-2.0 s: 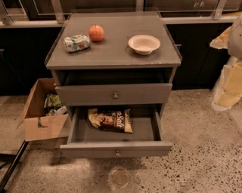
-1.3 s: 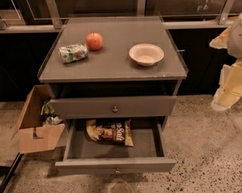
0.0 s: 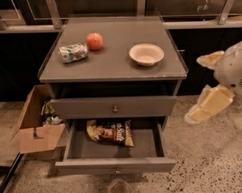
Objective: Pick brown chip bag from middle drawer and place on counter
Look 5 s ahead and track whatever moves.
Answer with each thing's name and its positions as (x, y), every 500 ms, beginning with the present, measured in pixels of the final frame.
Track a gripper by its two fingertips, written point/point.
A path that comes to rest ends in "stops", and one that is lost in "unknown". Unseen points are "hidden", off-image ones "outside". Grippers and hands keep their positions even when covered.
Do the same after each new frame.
robot gripper: (197, 60)/(187, 119) (182, 69)/(168, 125) (166, 77)/(150, 130) (166, 80)/(146, 134) (164, 90)/(142, 139) (161, 99)/(139, 144) (156, 107)/(136, 149) (151, 115)/(134, 154) (147, 117)/(131, 156) (144, 118)/(129, 155) (141, 118)/(126, 155)

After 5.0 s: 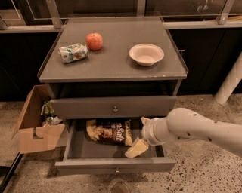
robot gripper: (141, 118)/(126, 155) (138, 121)/(122, 154) (134, 121)/(117, 152) (131, 121)/(114, 150) (133, 122)/(114, 150) (134, 123)/(115, 149) (134, 123)/(114, 148) (133, 124)/(113, 147) (130, 124)/(111, 147) (127, 124)/(109, 146) (124, 126)/(110, 144)

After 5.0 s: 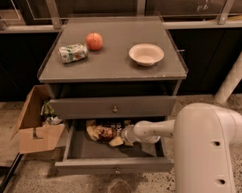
brown chip bag: (109, 132) (108, 133) (108, 133) (109, 133) (113, 133) (113, 133) (112, 133) (112, 133) (109, 132) (106, 130) (99, 125)
robot gripper: (124, 126)/(110, 144) (120, 130)/(111, 141) (117, 134)/(111, 139) (118, 134)/(113, 139) (122, 133)/(117, 138) (123, 133)/(118, 138) (124, 133)/(119, 139) (125, 132)/(119, 138) (123, 131)/(118, 137) (120, 128)/(115, 135) (116, 121)/(110, 129)

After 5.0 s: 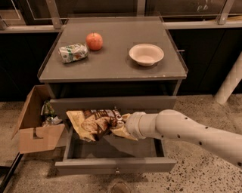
brown chip bag: (99, 125) (93, 118) (85, 111) (78, 103) (74, 98) (73, 92) (75, 83) (77, 73) (79, 65) (82, 57) (88, 52)
robot gripper: (116, 121)/(110, 129) (112, 113)/(106, 122) (106, 104)/(101, 115) (100, 96)/(95, 106) (97, 90)/(91, 101) (96, 84)/(90, 95) (97, 75)/(91, 86) (98, 67)/(92, 77) (98, 59)/(93, 69) (99, 51)/(94, 61) (103, 46)/(98, 55)

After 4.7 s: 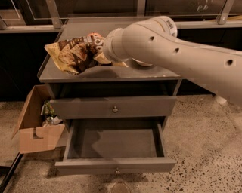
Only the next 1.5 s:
brown chip bag: (83, 54) (90, 51) (92, 51) (93, 49)
robot gripper: (99, 48)/(94, 58) (105, 44)/(100, 54) (106, 44)/(101, 53) (107, 43)/(102, 52)

